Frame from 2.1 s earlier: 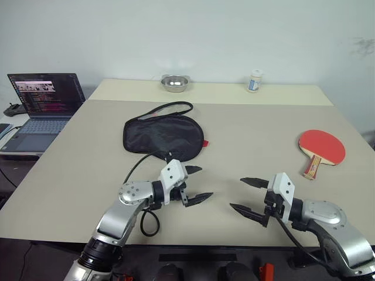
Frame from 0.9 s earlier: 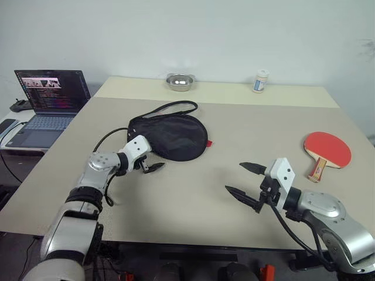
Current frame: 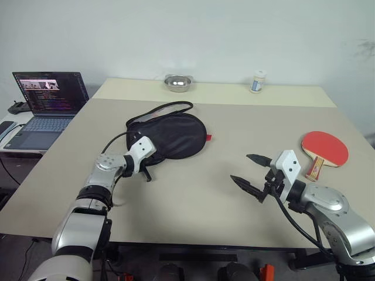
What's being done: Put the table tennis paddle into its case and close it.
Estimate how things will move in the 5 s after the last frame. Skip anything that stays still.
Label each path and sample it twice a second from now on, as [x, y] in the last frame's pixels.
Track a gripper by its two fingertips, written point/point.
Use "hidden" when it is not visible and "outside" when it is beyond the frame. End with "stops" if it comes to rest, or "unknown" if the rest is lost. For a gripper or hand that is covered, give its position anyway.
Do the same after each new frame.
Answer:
red and black paddle case: [167, 133] [187, 140] [205, 153] [205, 154] [204, 154] [204, 154] [205, 151] [215, 150] [223, 156] stops
blue and white plush zipper charm: hidden [172, 129] [182, 138] [182, 138] [182, 138] [182, 138] [182, 138] [184, 138] [188, 137] stops
left gripper: [163, 156]/[165, 158] [208, 164]/[210, 166] [236, 160]/[239, 164] [219, 139]/[232, 150] [202, 134]/[216, 149] [183, 148]/[192, 166] [184, 155]/[189, 175] [195, 155]/[199, 176] [199, 157]/[205, 178] [203, 155]/[208, 178] [209, 145]/[215, 170]
right gripper: [246, 155]/[230, 175] [256, 166]/[242, 187] [263, 169]/[249, 190] [265, 162]/[248, 177] [249, 169]/[233, 177] [230, 173]/[216, 177] [219, 169]/[216, 172] [248, 160]/[247, 163] [259, 160]/[258, 162] [275, 155]/[272, 159] [322, 142]/[307, 152]

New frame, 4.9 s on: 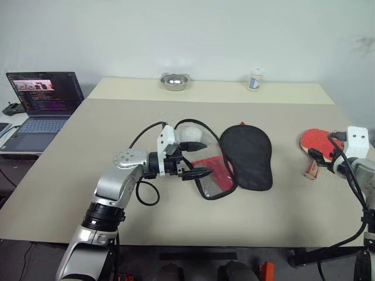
red table tennis paddle: [321, 150] [316, 148] [308, 145] [286, 139] [244, 137] [243, 142] [242, 145] [244, 147] [245, 148] [246, 149] [248, 149]
red and black paddle case: [224, 158] [222, 158] [225, 158] [225, 158] [222, 158] [222, 158] [222, 158] [222, 158] [223, 158] [224, 158] [235, 156]
left gripper: [207, 146]/[214, 171] [215, 142]/[221, 169] [215, 143]/[221, 169] [212, 143]/[218, 169] [209, 145]/[215, 170] [208, 146]/[215, 171] [207, 147]/[213, 172] [205, 149]/[212, 173] [188, 154]/[195, 174] [175, 161]/[179, 171] [212, 152]/[212, 154]
right gripper: [324, 139]/[308, 150] [315, 153]/[301, 158] [310, 154]/[302, 158] [290, 153]/[285, 156] [252, 155]/[246, 158] [250, 159]/[245, 161] [249, 161]/[242, 165] [251, 161]/[240, 165] [259, 153]/[242, 165] [272, 157]/[257, 178] [293, 166]/[281, 192]

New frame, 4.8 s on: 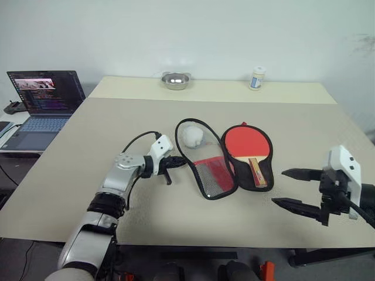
red table tennis paddle: [248, 149] [248, 149] [248, 149] [248, 149] [244, 149] [234, 149] [200, 171] [202, 182] stops
red and black paddle case: [226, 158] [250, 153] [248, 156] [249, 156] [245, 156] [234, 156] [200, 179] [203, 192] stops
blue and white plush zipper charm: [193, 136] [193, 136] [193, 136] [194, 136] [190, 137] [185, 139] [165, 146] [166, 153] stops
left gripper: [186, 159]/[187, 162] [250, 142]/[250, 143] [225, 143]/[225, 146] [210, 146]/[211, 149] [210, 146]/[211, 148] [192, 170]/[192, 172] [189, 181]/[189, 183] [189, 182]/[189, 185] [188, 183]/[188, 185] [187, 176]/[187, 178] [173, 148]/[182, 159]
right gripper: [281, 173]/[271, 199] [311, 156]/[298, 181] [289, 149]/[270, 159] [281, 159]/[264, 164] [262, 160]/[255, 162] [244, 164]/[243, 167] [207, 187]/[206, 189] [214, 199]/[212, 202] [228, 203]/[220, 211] [221, 177]/[208, 192] [206, 166]/[193, 184]

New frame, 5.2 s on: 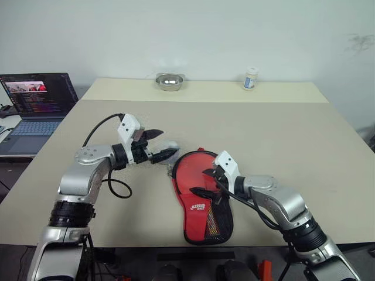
blue and white plush zipper charm: [168, 153] [169, 152] [171, 151] [176, 147] hidden hidden hidden [251, 155] stops
left gripper: [164, 132]/[179, 149] [170, 142]/[180, 154] [175, 150]/[176, 152] [188, 146]/[190, 148] [231, 145]/[232, 148] [265, 146]/[267, 149] [267, 151]/[268, 154] [263, 148]/[264, 149] [223, 136]/[230, 152] [216, 157]/[222, 178] [216, 163]/[222, 184]
right gripper: [202, 172]/[189, 189] [202, 170]/[188, 188] [203, 171]/[190, 189] [203, 176]/[190, 195] [206, 178]/[193, 198] [209, 180]/[195, 200] [207, 179]/[193, 199] [206, 178]/[192, 198] [225, 168]/[208, 185] [259, 149]/[240, 164] [259, 142]/[246, 151]

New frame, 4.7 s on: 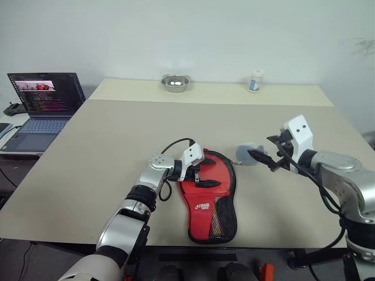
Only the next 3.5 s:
red table tennis paddle: [207, 185] [207, 185] [208, 185] [212, 186] [215, 187] [217, 189] [217, 189] [215, 188]
red and black paddle case: [209, 196] [209, 196] [210, 196] [213, 197] [215, 198] [217, 199] [218, 200] [215, 198]
blue and white plush zipper charm: [251, 154] [250, 155] [253, 156] [267, 166] [269, 203] [269, 239] [261, 264] [243, 269]
left gripper: [216, 162]/[221, 183] [217, 163]/[222, 184] [217, 163]/[223, 184] [220, 163]/[226, 184] [222, 164]/[229, 185] [224, 165]/[231, 186] [225, 165]/[232, 186] [215, 156]/[223, 177]
right gripper: [267, 138]/[247, 150] [255, 146]/[245, 152] [251, 151]/[248, 153] [266, 161]/[265, 163] [267, 202]/[265, 204] [268, 237]/[266, 243] [266, 244]/[262, 263] [258, 192]/[249, 211]

